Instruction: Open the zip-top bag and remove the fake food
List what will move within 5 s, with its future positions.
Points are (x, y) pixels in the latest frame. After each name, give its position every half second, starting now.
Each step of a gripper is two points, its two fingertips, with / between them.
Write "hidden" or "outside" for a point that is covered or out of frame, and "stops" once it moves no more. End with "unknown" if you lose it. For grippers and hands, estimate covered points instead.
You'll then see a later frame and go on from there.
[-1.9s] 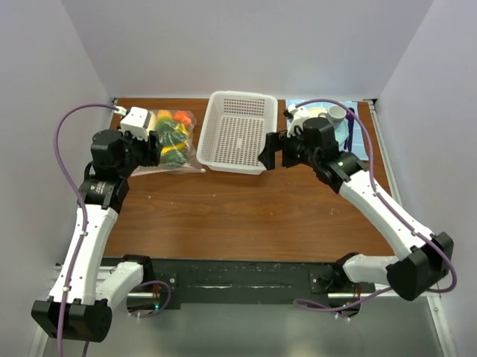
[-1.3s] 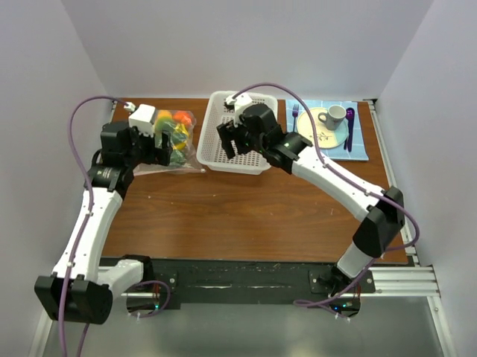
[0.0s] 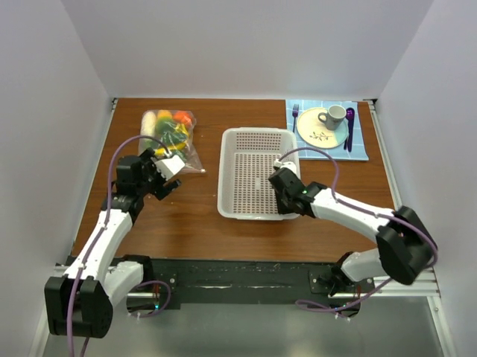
clear zip-top bag of fake food: (168, 142) (168, 142) (168, 142) (168, 142) (168, 142) (168, 142) (171, 137) (171, 181) (177, 193) (178, 197) (179, 199)
green toy cucumber: hidden hidden hidden hidden hidden hidden hidden (165, 188) (174, 195) (175, 197) (176, 198)
dark green toy avocado: (175, 158) (175, 158) (175, 158) (175, 158) (175, 158) (177, 155) hidden (186, 181) (193, 188) (194, 193) (196, 197)
robot's left gripper: (151, 161)/(169, 181) (156, 155)/(169, 176) (158, 158)/(167, 175) (160, 157)/(171, 180) (158, 162)/(169, 183) (169, 167)/(169, 167) (168, 134)/(168, 134) (164, 157)/(164, 157) (167, 167)/(167, 167) (168, 174)/(168, 174) (170, 175)/(170, 175)
robot's right gripper: (282, 207)/(282, 207) (277, 214)/(279, 214) (266, 203)/(271, 202) (264, 200)/(272, 198) (264, 198)/(271, 197) (267, 192)/(271, 191) (258, 188)/(267, 185) (226, 178)/(245, 160) (214, 186)/(227, 164) (212, 184)/(224, 162) (203, 189)/(212, 169)

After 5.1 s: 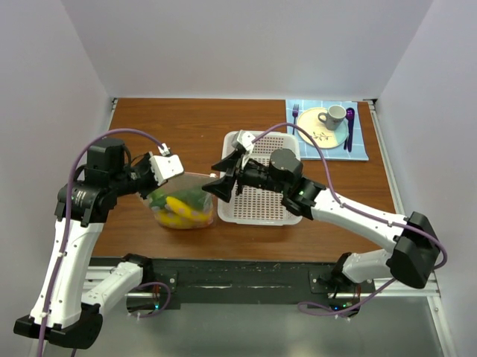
clear zip-top bag of fake food: (180, 199) (178, 205) (175, 207) (175, 208) (174, 207) (172, 205) (174, 213) (175, 215) stops
green toy cucumber: (177, 199) (177, 204) (175, 206) (175, 206) (174, 207) (174, 206) (174, 214) (175, 216) (177, 221) stops
dark green toy avocado: (196, 197) (198, 203) (195, 205) (195, 205) (194, 205) (193, 202) (196, 209) stops
robot's left gripper: (170, 175)/(170, 175) (172, 162)/(180, 183) (197, 158)/(201, 182) (200, 179)/(200, 182) (197, 178)/(197, 178) (194, 178)/(194, 178) (194, 183)/(194, 183) (195, 189)/(195, 189) (196, 176)/(199, 197) (202, 168)/(204, 185) (204, 178)/(205, 185)
robot's right gripper: (203, 187)/(211, 168) (202, 182)/(204, 179) (197, 184)/(198, 182) (199, 184)/(199, 182) (203, 200)/(213, 176) (206, 192)/(217, 171) (203, 197)/(208, 180) (204, 192)/(206, 183) (202, 192)/(202, 192) (199, 192)/(199, 192) (197, 190)/(197, 190)

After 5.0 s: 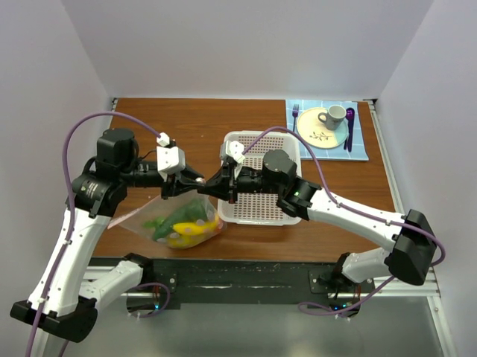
white perforated plastic basket: (260, 178) (260, 178) (260, 178) (260, 178) (262, 177) (271, 176) stops
clear zip-top bag of fake food: (175, 218) (175, 218) (176, 216) (180, 208) (186, 204) (198, 199) (205, 185) (198, 189) (196, 190) (197, 196) (196, 202)
green toy cucumber: (176, 221) (176, 221) (175, 218) (175, 207) (179, 204) (194, 206) (200, 188) (193, 194) (192, 196) (190, 199) (189, 203)
dark green toy avocado: (196, 211) (196, 211) (196, 210) (197, 202) (202, 199) (219, 196) (226, 189) (219, 195) (216, 199) (216, 206) (216, 211)
robot's left gripper: (204, 179)/(205, 184) (204, 178)/(204, 184) (203, 180)/(203, 182) (192, 175)/(193, 177) (187, 176)/(187, 178) (172, 169)/(173, 171) (156, 155)/(157, 157) (149, 157)/(150, 159) (157, 167)/(158, 169) (158, 171)/(159, 173) (158, 175)/(159, 177)
robot's right gripper: (197, 190)/(197, 190) (198, 191)/(198, 191) (198, 189)/(198, 189) (199, 173)/(199, 173) (201, 175)/(201, 175) (227, 167)/(227, 167) (240, 170)/(240, 170) (238, 179)/(240, 178) (205, 181)/(212, 173) (192, 189)/(192, 189) (194, 185)/(194, 185)

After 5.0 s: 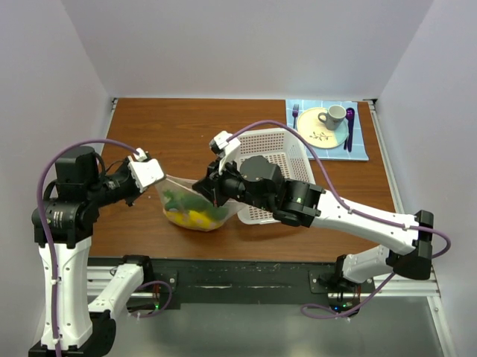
clear zip-top bag of fake food: (196, 202) (194, 211) (192, 226) (192, 238) (192, 241) (187, 239) (176, 223) (175, 222) stops
green toy cucumber: (189, 203) (188, 205) (194, 225) (195, 245) (195, 248) (192, 244) (183, 229) stops
dark green toy avocado: (216, 211) hidden hidden (207, 231) (208, 233) (203, 232) (195, 215) (195, 216) (197, 216) (198, 212) (198, 207)
robot's left gripper: (158, 175)/(159, 177) (158, 167)/(169, 189) (151, 140)/(167, 160) (170, 183)/(179, 196) (182, 201)/(187, 211) (180, 195)/(180, 195) (160, 171)/(164, 178) (145, 196)/(155, 207) (162, 206)/(163, 207) (153, 185)/(153, 185) (151, 205)/(151, 205)
robot's right gripper: (194, 186)/(194, 186) (198, 211)/(202, 208) (208, 247)/(221, 235) (222, 257)/(237, 244) (223, 260)/(240, 246) (215, 258)/(233, 244) (212, 229)/(233, 217) (206, 235)/(227, 222) (206, 239)/(226, 225) (208, 236)/(229, 222) (210, 236)/(230, 224)

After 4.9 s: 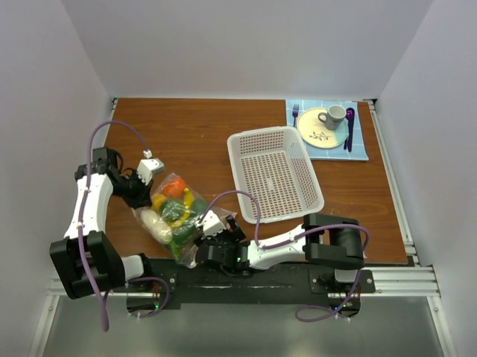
green toy cucumber: (185, 231) (183, 226) (184, 230) (187, 229) (190, 225) (192, 224) (194, 231) (194, 232) (194, 231) (203, 228) (240, 210)
robot's left gripper: (152, 203)/(152, 203) (154, 205)/(154, 205) (154, 210)/(154, 210) (155, 212)/(155, 212) (158, 214)/(158, 214) (158, 216)/(158, 216) (158, 216)/(158, 216) (157, 216)/(157, 216) (157, 214)/(157, 214) (148, 208)/(148, 208) (145, 206)/(145, 206)
robot's right gripper: (209, 236)/(229, 223) (209, 233)/(227, 222) (210, 230)/(210, 230) (193, 233)/(213, 218) (188, 215)/(209, 202) (198, 216)/(218, 204) (197, 231)/(208, 220) (194, 238)/(205, 224) (198, 240)/(205, 229) (208, 242)/(215, 231) (250, 218)/(261, 211)

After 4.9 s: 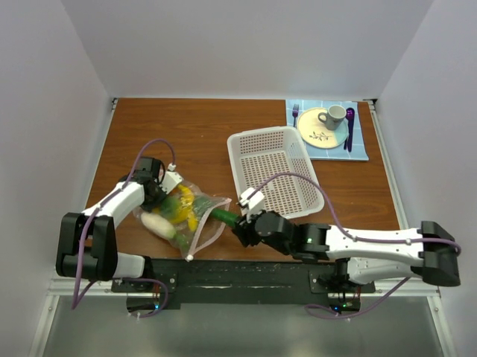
green toy cucumber: (229, 218) (274, 186) (290, 176) (277, 174) stops
dark green toy avocado: (203, 206) (202, 205) (202, 205) (202, 205) hidden hidden (227, 201) hidden hidden (258, 179) (257, 182)
robot's right gripper: (233, 228)/(243, 220) (267, 196)/(286, 193) (250, 190)/(270, 184) (215, 229)/(218, 227) (198, 220)/(214, 206) (189, 215)/(204, 203) (207, 219)/(222, 207) (249, 184)/(269, 178) (244, 203)/(262, 193) (222, 225)/(225, 221) (196, 239)/(205, 225)

